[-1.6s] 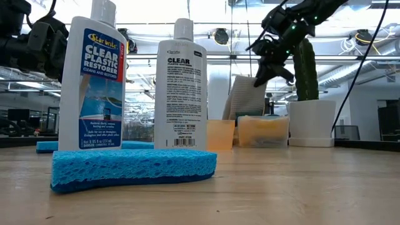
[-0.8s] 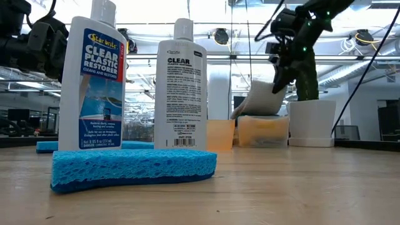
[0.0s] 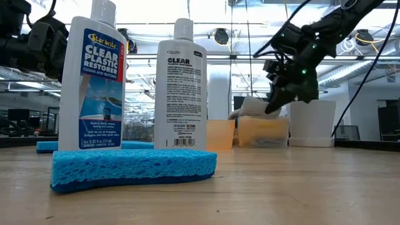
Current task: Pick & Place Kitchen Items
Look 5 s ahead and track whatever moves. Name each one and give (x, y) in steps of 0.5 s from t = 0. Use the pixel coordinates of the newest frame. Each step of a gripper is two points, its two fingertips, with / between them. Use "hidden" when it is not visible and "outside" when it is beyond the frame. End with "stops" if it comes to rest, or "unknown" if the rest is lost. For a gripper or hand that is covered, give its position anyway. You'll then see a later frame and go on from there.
robot's right gripper: (265, 105)/(264, 105) (267, 104)/(265, 101) (251, 58)/(253, 58) (251, 107)/(251, 107) (257, 135)/(257, 135) (252, 92)/(252, 92) (257, 121)/(257, 121) (258, 91)/(258, 91) (278, 62)/(278, 62) (297, 66)/(297, 66) (311, 50)/(311, 50)

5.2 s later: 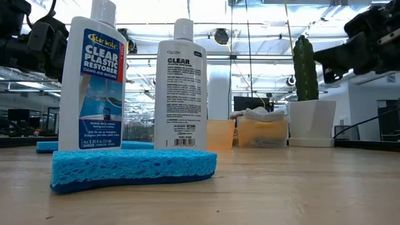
white bottle with black text: (181, 92) (181, 92) (181, 92) (181, 92) (181, 92) (181, 92) (181, 92) (181, 92) (181, 93) (188, 84) (201, 49)
robot's left gripper: (108, 75)/(103, 60) (108, 75)/(103, 60) (109, 68)/(105, 43) (109, 60)/(105, 29) (126, 39)/(114, 3) (172, 28)/outside (196, 50)/(192, 18) (192, 67)/(187, 40) (190, 63)/(189, 49) (198, 50)/(198, 40) (197, 21)/(199, 11)

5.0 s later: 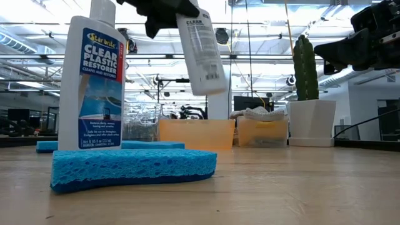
white bottle with black text: (201, 47) (191, 63) (194, 81) (209, 111) (209, 115) (210, 119) stops
robot's left gripper: (198, 21)/(200, 11) (187, 44)/(191, 39) (191, 65)/(196, 61) (210, 94)/(214, 93) (210, 104)/(216, 103) (207, 106)/(216, 104) (194, 85)/(202, 80) (169, 54)/(175, 44) (153, 18)/outside (107, 11)/outside (54, 52)/(28, 32)

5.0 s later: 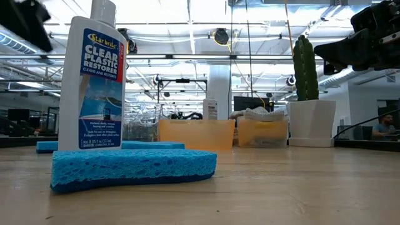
white bottle with blue label: (94, 86) (94, 86) (95, 87) (96, 87) (124, 92) (126, 93) (126, 93) (127, 93) stops
robot's left gripper: (54, 52)/(28, 32) (59, 72)/(24, 47) (71, 61)/(35, 30) (100, 72)/(76, 61) (127, 80)/(122, 72) (137, 74)/(135, 63) (145, 75)/(142, 58) (146, 81)/(142, 71) (149, 62)/(138, 48) (149, 74)/(135, 62) (151, 73)/(139, 63)

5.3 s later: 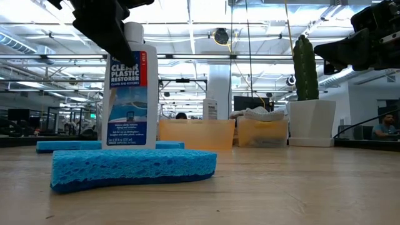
white bottle with blue label: (131, 94) (146, 67) (162, 68) (177, 68) (187, 82) (186, 114) (188, 116) (191, 119) stops
robot's left gripper: (148, 71)/(141, 65) (157, 47)/(156, 41) (184, 10)/(187, 6) (182, 32)/(187, 30) (186, 78)/(191, 78) (188, 101)/(193, 101) (189, 104)/(194, 104) (191, 109)/(196, 109) (186, 114)/(193, 114) (188, 104)/(198, 105) (180, 73)/(189, 72)

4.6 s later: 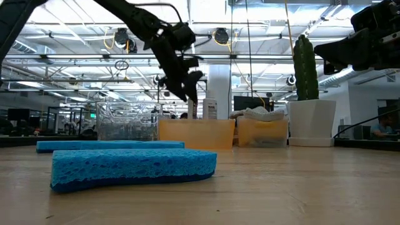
robot's left gripper: (189, 99)/(199, 100) (173, 68)/(182, 65) (138, 40)/(146, 31) outside outside outside outside outside outside outside (28, 1)/outside

